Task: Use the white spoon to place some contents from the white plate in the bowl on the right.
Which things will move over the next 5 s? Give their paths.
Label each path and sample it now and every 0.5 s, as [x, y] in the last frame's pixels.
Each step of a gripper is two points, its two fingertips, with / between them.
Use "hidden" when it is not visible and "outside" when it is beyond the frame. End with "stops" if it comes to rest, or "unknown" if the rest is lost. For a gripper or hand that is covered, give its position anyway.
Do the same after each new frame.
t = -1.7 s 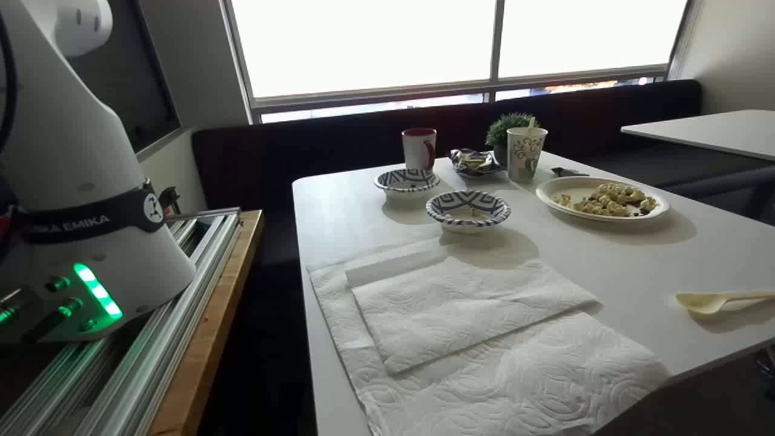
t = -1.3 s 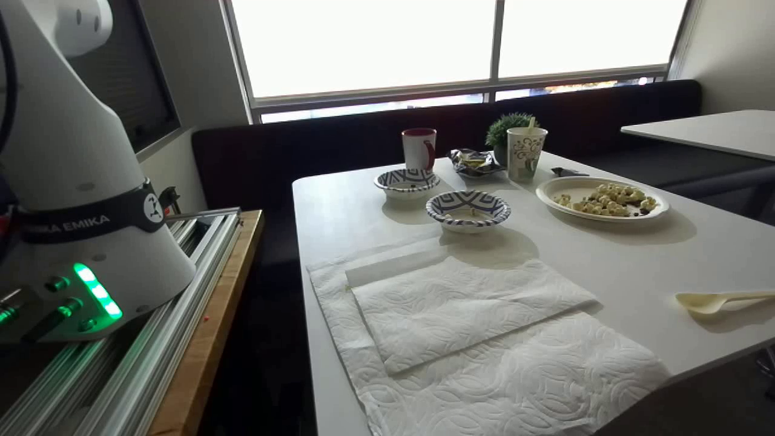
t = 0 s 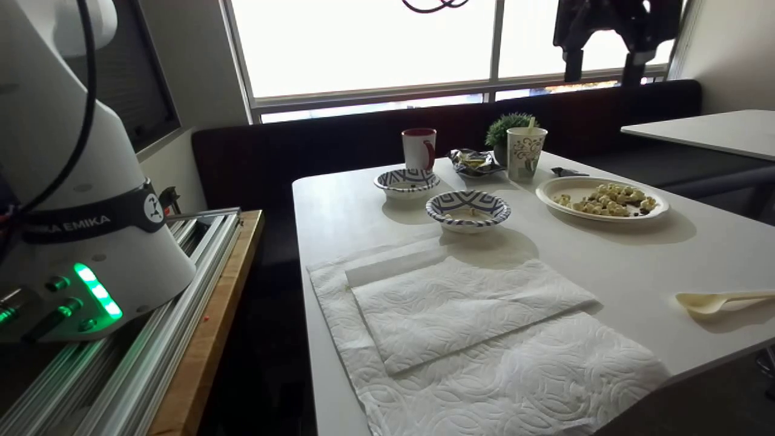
gripper: [632, 87]/[577, 82] [707, 138]/[642, 123] [705, 137]/[643, 122] [703, 197]/[645, 174] [758, 244]/[685, 210] [773, 281]/[700, 236] [772, 296]/[706, 248] [770, 301]/[704, 253] [770, 308]/[702, 260] [765, 313]/[701, 268] [749, 317]/[701, 283]

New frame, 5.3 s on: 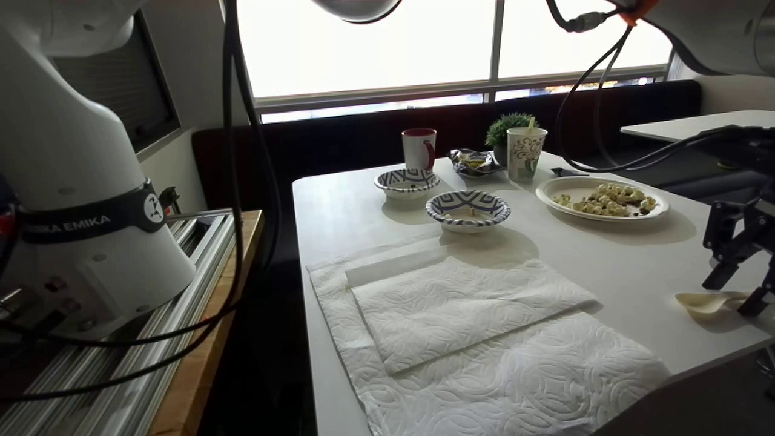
white plastic spoon: [723, 302] [728, 291] [718, 214] [668, 171] [633, 161] [630, 164] [621, 169] [627, 175] [629, 182] [631, 186] [630, 189]
gripper: [746, 315]/[711, 291] [747, 299]/[736, 292] [734, 217]/[725, 212] [677, 171]/[669, 167] [643, 161]/[636, 157] [638, 164]/[631, 160] [624, 167]/[617, 164] [637, 170]/[630, 167] [640, 177]/[632, 174] [643, 181]/[635, 178] [641, 187]/[634, 184]

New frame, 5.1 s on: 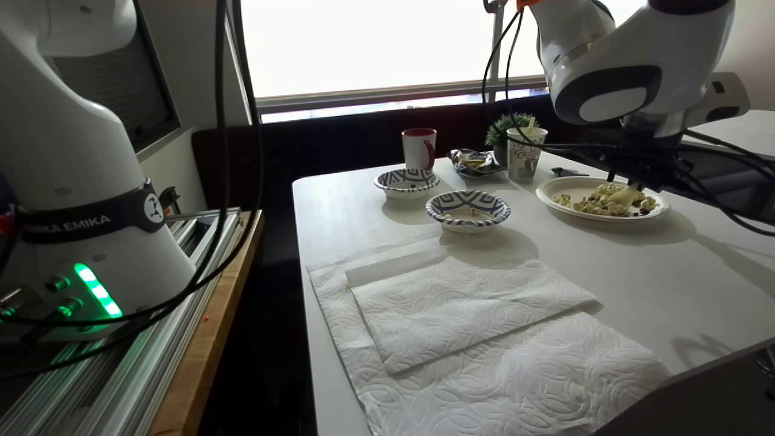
white plastic spoon: [630, 190] [625, 194] [618, 195] [611, 198] [602, 200] [594, 202] [589, 201] stops
piece of popcorn: [615, 210] [614, 210] [610, 210] [603, 214] [592, 215] [583, 217] [580, 216] stops
gripper: [640, 188]/[633, 185] [636, 193]/[629, 190] [629, 195]/[622, 192] [620, 200]/[613, 197] [607, 206]/[601, 202] [599, 208]/[593, 205] [597, 208]/[591, 205] [592, 201]/[585, 198] stops

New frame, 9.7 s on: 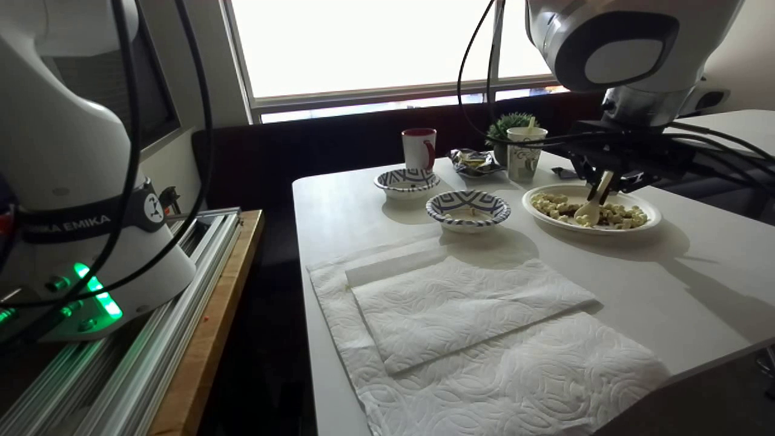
white plastic spoon: [593, 206] [592, 207] [590, 209] [591, 210] [593, 210] [596, 212] [602, 212] [606, 212] [616, 208] [607, 180] [566, 164]
piece of popcorn: [584, 220] [584, 222] [585, 224] [589, 226] [595, 226] [602, 226] [609, 226] [615, 224] [625, 218] [618, 187] [571, 171]
gripper: [600, 203]/[592, 200] [593, 206]/[585, 204] [595, 208]/[587, 206] [590, 210]/[581, 210] [592, 210]/[584, 210] [595, 210]/[587, 211] [602, 212]/[594, 213] [605, 214]/[597, 216] [613, 209]/[606, 212] [609, 188]/[600, 190] [535, 157]/[526, 157]

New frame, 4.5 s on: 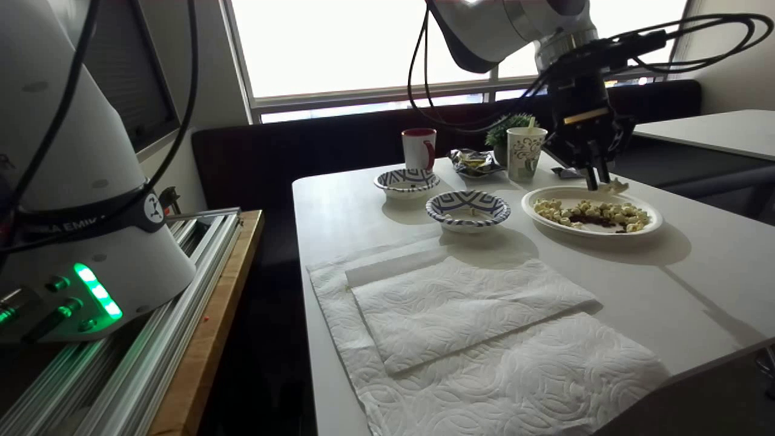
white plastic spoon: [607, 178] [563, 163] [520, 148] [505, 147] [497, 163] [485, 166] [474, 167] [466, 173] [465, 176] [467, 151] [500, 157]
piece of popcorn: [618, 185] [568, 170] [518, 154] [500, 154] [493, 171] [480, 175] [469, 179] [471, 198] [478, 214] stops
gripper: [605, 186]/[596, 188] [530, 156]/[521, 156] [511, 154]/[503, 153] [516, 157]/[507, 156] [504, 172]/[496, 170] [486, 165]/[478, 164] [473, 164]/[467, 162] [464, 177]/[458, 174] [463, 171]/[458, 168] [464, 155]/[458, 151] [498, 153]/[489, 149]

